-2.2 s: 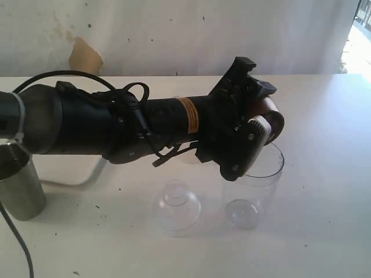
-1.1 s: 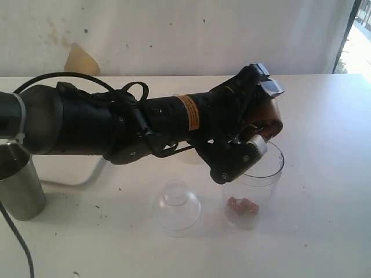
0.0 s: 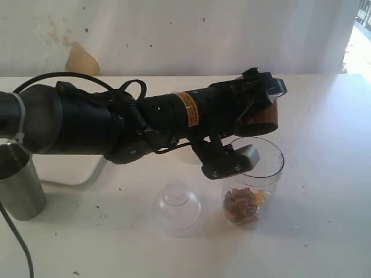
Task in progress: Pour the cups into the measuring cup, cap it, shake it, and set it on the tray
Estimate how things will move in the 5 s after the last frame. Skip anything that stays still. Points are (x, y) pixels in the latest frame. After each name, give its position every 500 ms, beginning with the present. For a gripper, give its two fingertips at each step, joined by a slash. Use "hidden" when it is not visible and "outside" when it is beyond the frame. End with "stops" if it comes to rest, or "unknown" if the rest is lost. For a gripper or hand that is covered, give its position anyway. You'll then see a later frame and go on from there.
brown wooden cup: (256, 106) (260, 101) (263, 96) (262, 98) (256, 91) (214, 37) hidden hidden hidden (14, 120) hidden
robot's left gripper: (282, 89)/(247, 107) (272, 76)/(249, 111) (268, 63)/(261, 109) (278, 80)/(247, 106) (272, 72)/(254, 112) (210, 8)/(243, 48) outside outside outside/(18, 103) (11, 118)/(38, 124) outside/(2, 128)

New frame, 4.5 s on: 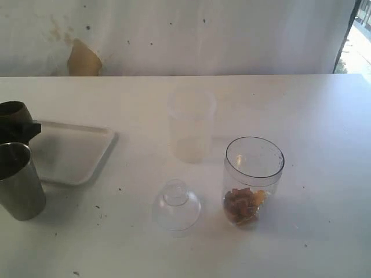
brown wooden cup: (14, 120) hidden hidden (0, 129) (0, 129) (0, 129) (0, 129) (4, 125) (8, 121) (13, 117) (13, 117)
white rectangular tray: (59, 152) (59, 152) (59, 152) (59, 152) (59, 152) (59, 152) (59, 152) (62, 153) (67, 153) (71, 154) (76, 154)
robot's left gripper: (11, 118)/(38, 124) outside/(2, 128) outside/(4, 119) outside outside outside outside outside outside (16, 147)/(16, 147) (16, 144)/(16, 144)

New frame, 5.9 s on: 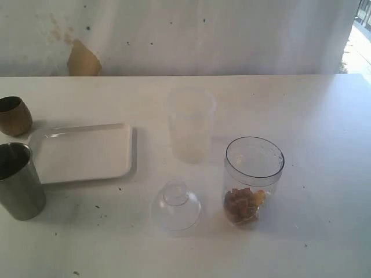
brown wooden cup: (13, 116) (13, 116) (13, 116) (25, 115) (27, 113) (28, 110) (34, 110) (43, 107) (49, 105) stops
robot's left gripper: outside outside outside (12, 103)/(12, 103) (20, 108)/(20, 108) outside (17, 109)/(17, 109) (33, 112)/(34, 112) (2, 87)/(2, 87) outside outside

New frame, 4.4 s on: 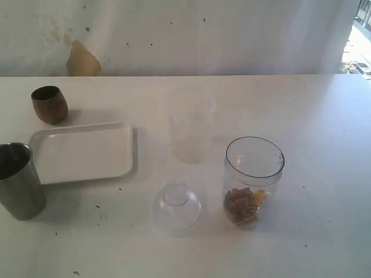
robot's left gripper: outside outside outside outside outside/(5, 169) outside/(18, 185) outside/(14, 198) outside/(20, 212) outside/(27, 208) stops

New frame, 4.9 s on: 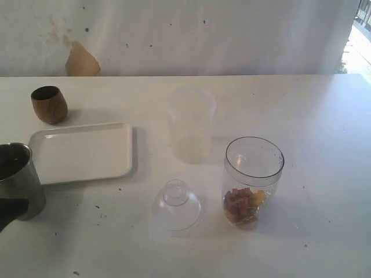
robot's left gripper: outside/(25, 203) outside/(26, 208) outside/(27, 208) outside/(27, 208) outside/(24, 206) outside/(28, 202) outside/(17, 204) outside outside outside outside/(0, 207)

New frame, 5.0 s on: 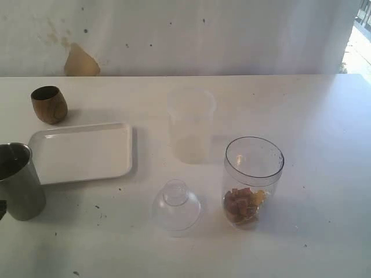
robot's left gripper: outside/(5, 205) outside/(31, 206) outside/(38, 195) outside/(38, 184) outside/(38, 184) outside/(38, 184) outside/(38, 180) outside/(39, 175) outside/(45, 177) outside/(42, 176) outside/(42, 176)

